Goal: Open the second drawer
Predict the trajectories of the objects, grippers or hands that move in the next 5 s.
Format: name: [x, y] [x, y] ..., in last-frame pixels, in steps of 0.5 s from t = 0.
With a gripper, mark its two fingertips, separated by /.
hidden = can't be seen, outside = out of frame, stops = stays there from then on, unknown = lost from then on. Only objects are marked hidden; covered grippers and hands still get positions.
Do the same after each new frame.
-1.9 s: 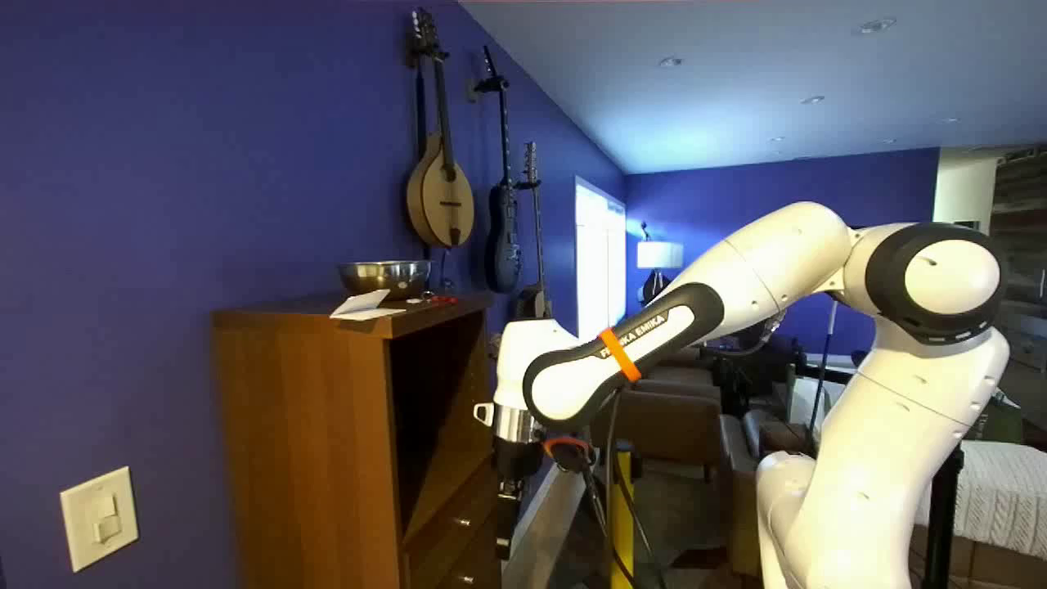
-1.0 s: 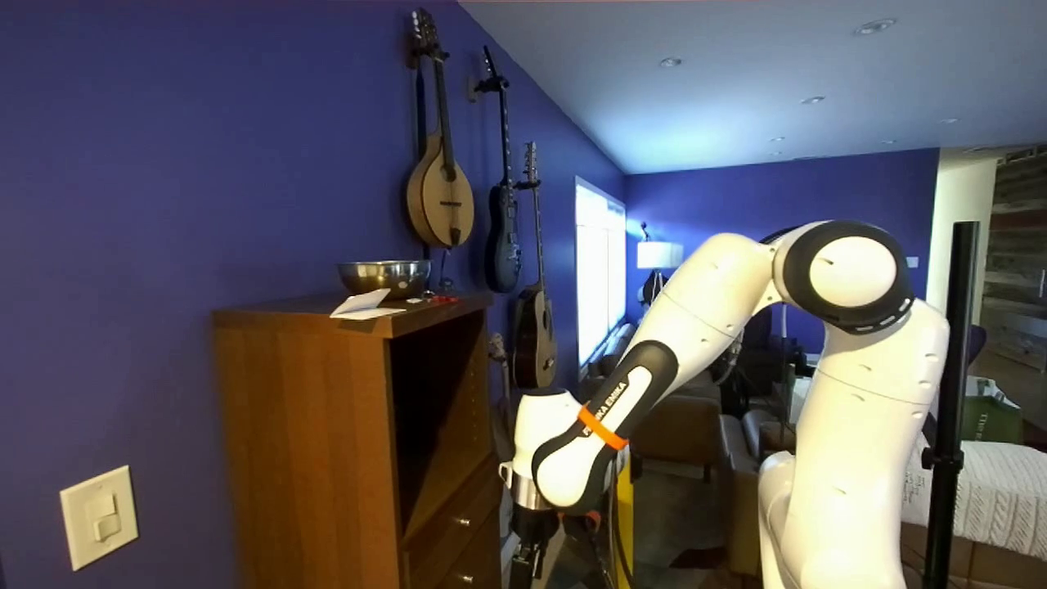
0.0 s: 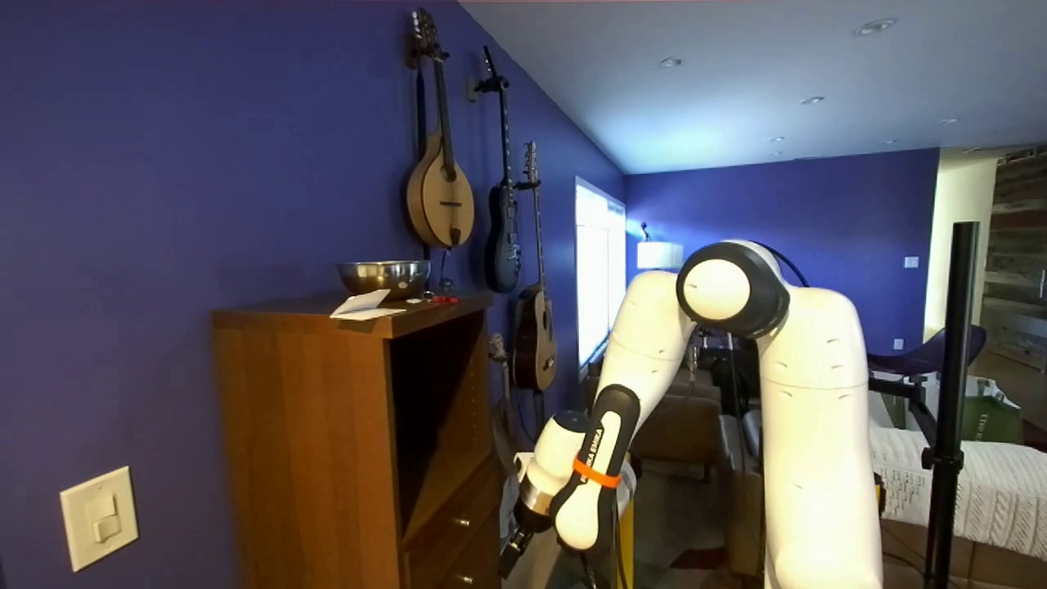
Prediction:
gripper: [522, 541]/[504, 572] [512, 552]/[495, 584] [522, 559]/outside [519, 572]/outside [520, 583]/outside [530, 577]/outside [520, 553]/[501, 580] [519, 552]/[500, 579] [494, 545]/[477, 572] [493, 547]/[476, 575] [487, 563]/outside

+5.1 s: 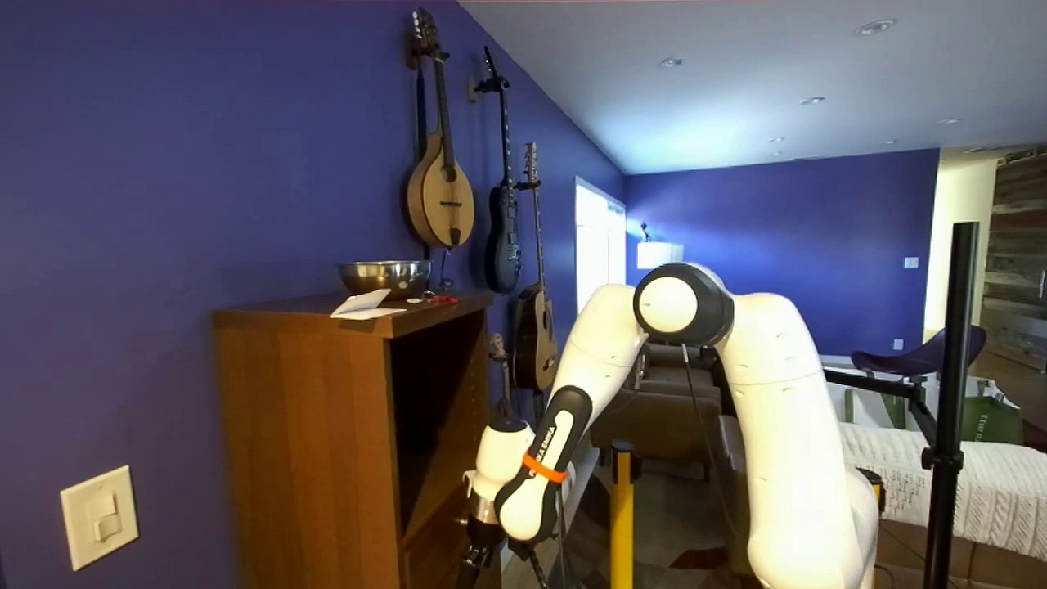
wooden drawer with metal knob: [461, 571] [461, 571] [461, 571] [461, 571] [461, 571] [465, 571] [471, 571] [481, 571] [489, 571] stops
gripper: [486, 564]/outside [488, 573]/outside [480, 578]/outside [473, 578]/[470, 584] [474, 578]/[472, 583] [480, 578]/[479, 584] [484, 578]/[483, 584] [498, 577]/[497, 583] [539, 549]/[536, 569] [566, 486]/[561, 503] [564, 496]/[565, 505]

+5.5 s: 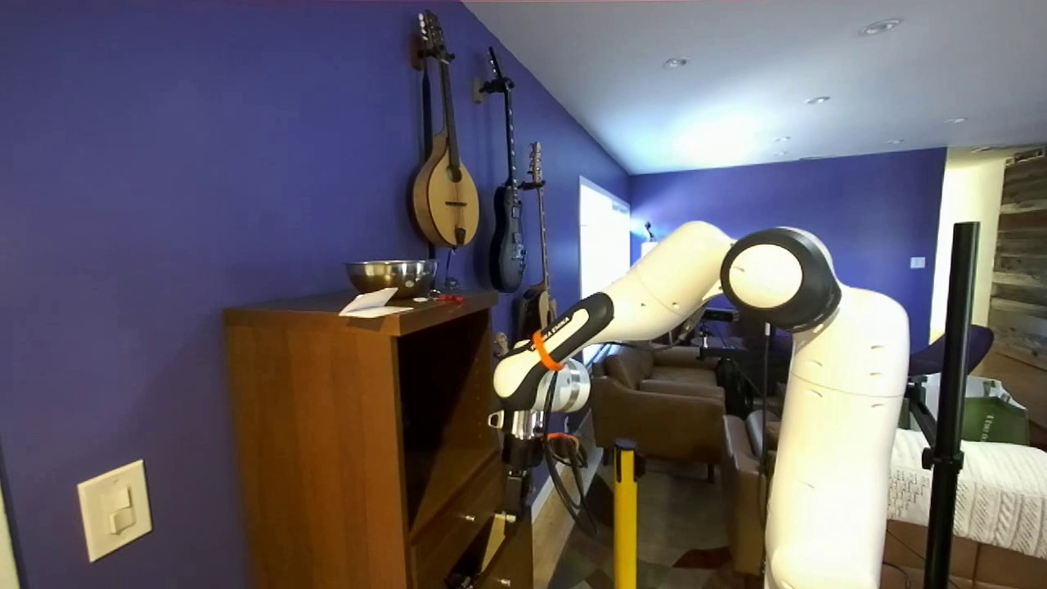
gripper: [521, 518]/[514, 533] [523, 513]/[512, 535] [510, 533]/[489, 555] [493, 545]/[470, 572] [497, 540]/[480, 573] [532, 536]/[521, 573] [540, 529]/[526, 563] [525, 530]/[505, 556] [501, 546]/[479, 572] [517, 558]/[496, 587] [548, 545]/[531, 575]

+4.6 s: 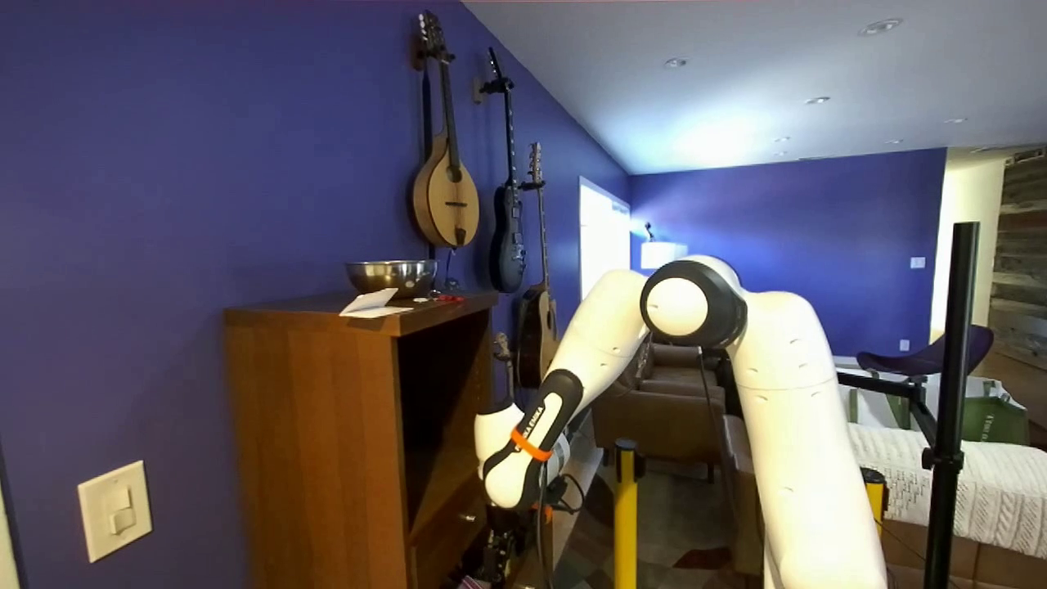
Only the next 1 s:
gripper: [523, 553]/[503, 584] [552, 546]/[534, 576] [561, 546]/[546, 578]

